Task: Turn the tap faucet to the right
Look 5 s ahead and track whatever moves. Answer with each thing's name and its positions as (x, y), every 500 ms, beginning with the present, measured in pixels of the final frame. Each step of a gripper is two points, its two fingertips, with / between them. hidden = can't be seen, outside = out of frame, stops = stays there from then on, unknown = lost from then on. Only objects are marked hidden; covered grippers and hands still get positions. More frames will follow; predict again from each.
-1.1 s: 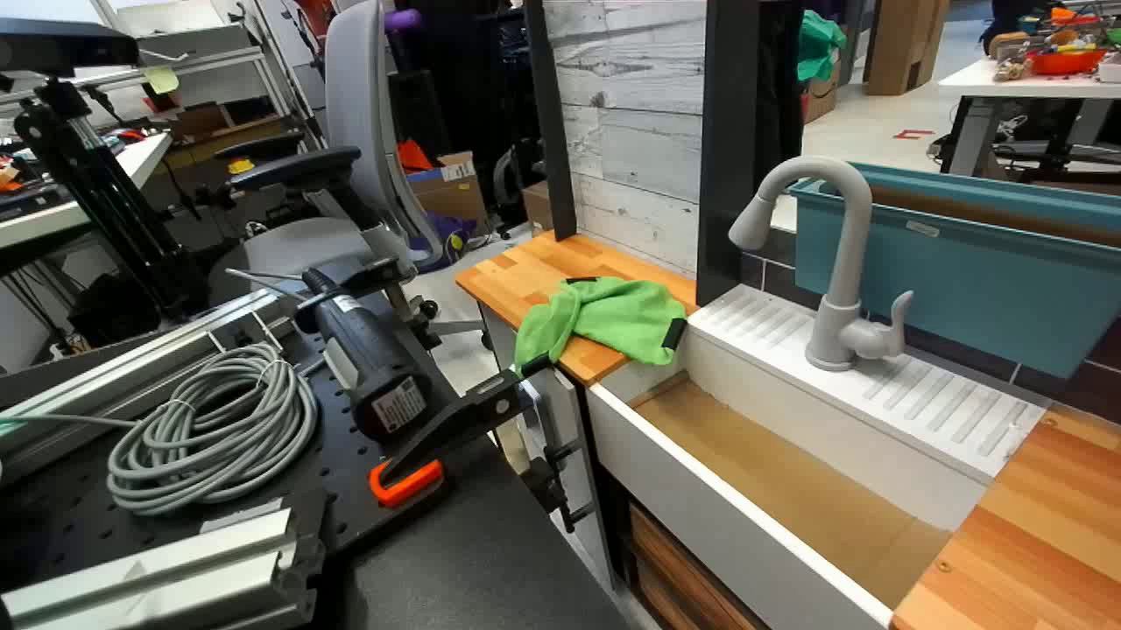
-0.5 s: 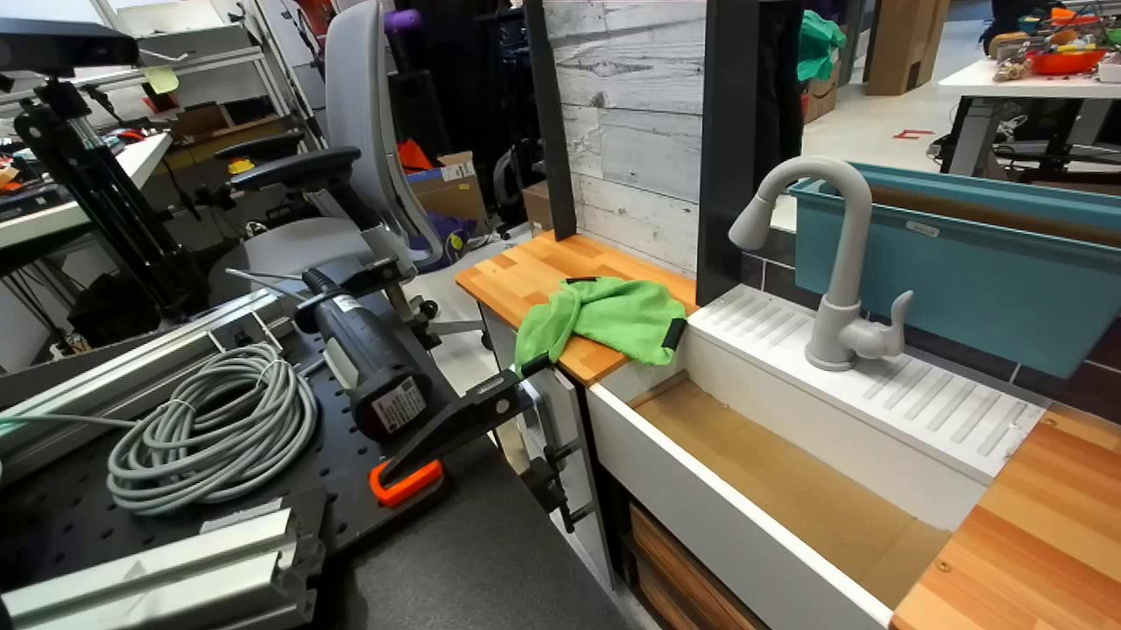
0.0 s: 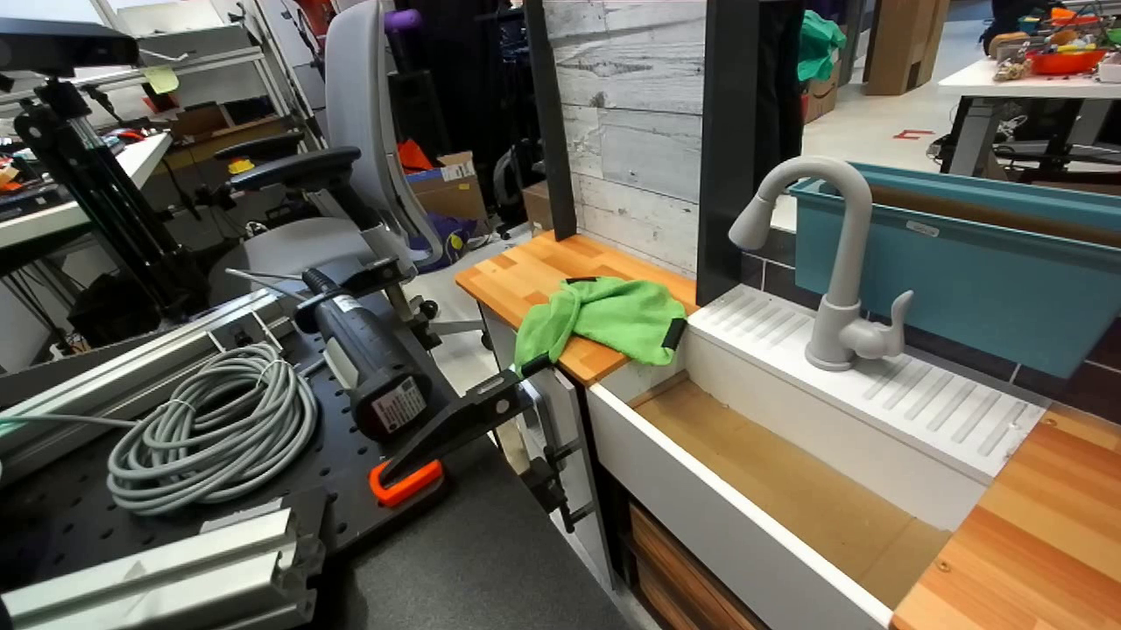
gripper: outside outside outside outside outside outside outside (755, 115)/(755, 77) (773, 167)/(780, 123) (786, 197)/(791, 154) (763, 196)/(761, 177)

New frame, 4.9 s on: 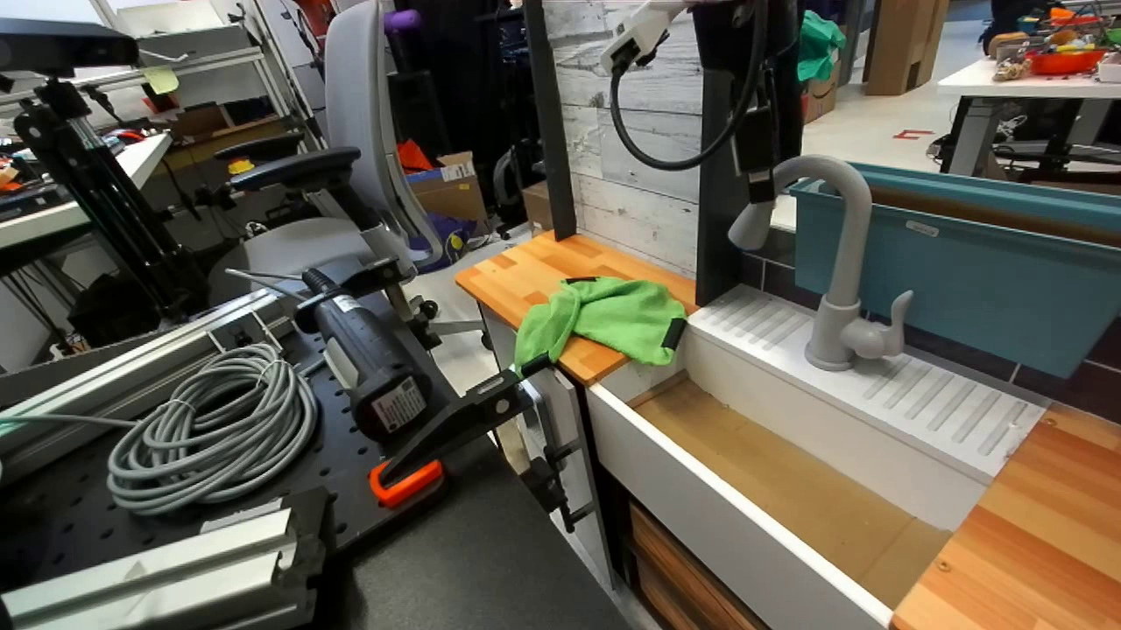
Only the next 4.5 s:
gripper: (763, 200)/(762, 175) (765, 194)/(764, 185) (788, 193)/(784, 168) (796, 185)/(794, 174) (788, 192)/(784, 182) (805, 199)/(790, 193) (820, 204)/(797, 200) (831, 207)/(803, 204) (860, 213)/(778, 209) (826, 182)/(716, 183)

